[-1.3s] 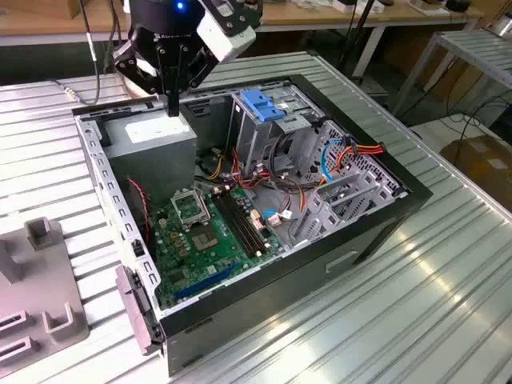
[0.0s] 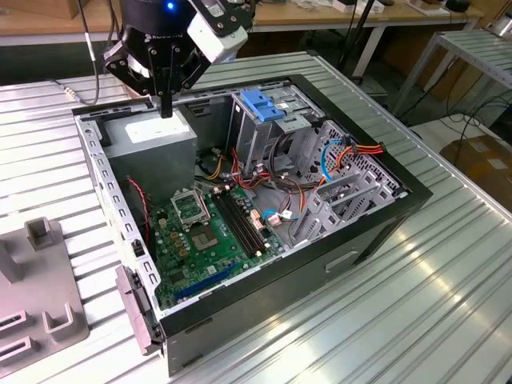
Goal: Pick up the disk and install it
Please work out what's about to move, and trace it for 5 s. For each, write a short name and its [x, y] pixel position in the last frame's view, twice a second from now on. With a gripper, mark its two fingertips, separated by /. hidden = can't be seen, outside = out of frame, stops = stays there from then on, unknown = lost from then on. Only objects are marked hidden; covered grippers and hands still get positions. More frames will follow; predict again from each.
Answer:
gripper: [165, 117]/[165, 117] [162, 118]/[162, 118] [157, 119]/[157, 119] [153, 119]/[153, 120] [149, 120]/[148, 120] [144, 121]/[144, 121] [142, 122]/[142, 122] [139, 122]/[139, 122] [137, 123]/[137, 123] [136, 123]/[136, 123] [132, 124]/[132, 124]

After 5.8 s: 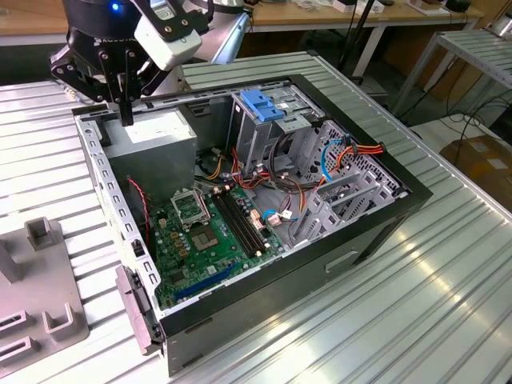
gripper: [126, 125]/[126, 125] [123, 126]/[123, 126] [120, 127]/[119, 127] [117, 127]/[117, 127] [114, 128]/[114, 128] [111, 129]/[111, 129] [109, 129]/[109, 129] [107, 130]/[106, 130] [104, 130]/[104, 130] [98, 131]/[98, 131] [88, 134]/[88, 134]

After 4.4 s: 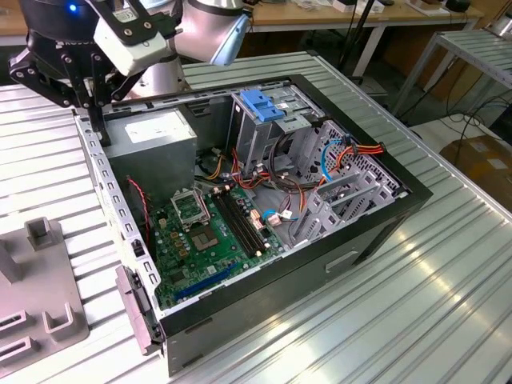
gripper: [100, 131]/[99, 131] [90, 133]/[90, 133] [79, 136]/[79, 136] [66, 139]/[66, 139] [57, 140]/[57, 140] [48, 142]/[48, 142] [43, 143]/[42, 143] [37, 144]/[37, 144] [31, 145]/[31, 146] [26, 147]/[26, 147] [21, 148]/[21, 148]

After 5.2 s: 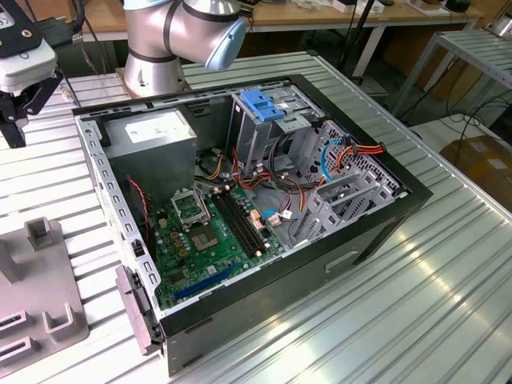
gripper: [18, 149]/[18, 149] [13, 150]/[13, 150] [8, 151]/[8, 151] [1, 153]/[1, 153] outside outside outside outside outside outside outside

